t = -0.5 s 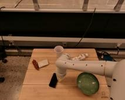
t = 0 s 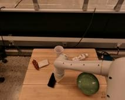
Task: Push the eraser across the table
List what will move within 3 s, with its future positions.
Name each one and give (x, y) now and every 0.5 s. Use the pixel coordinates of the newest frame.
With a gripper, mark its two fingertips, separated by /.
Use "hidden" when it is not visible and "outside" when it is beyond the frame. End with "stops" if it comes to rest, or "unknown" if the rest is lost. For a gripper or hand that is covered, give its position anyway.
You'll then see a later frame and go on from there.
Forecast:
black eraser: (53, 80) (49, 80) (46, 80) (43, 80) (41, 80) (40, 80) (39, 80)
robot gripper: (58, 82)/(58, 82) (54, 82)/(55, 81) (51, 81)/(52, 80) (47, 81)/(48, 80) (46, 81)/(46, 81) (44, 81)/(45, 80) (42, 80)/(43, 80)

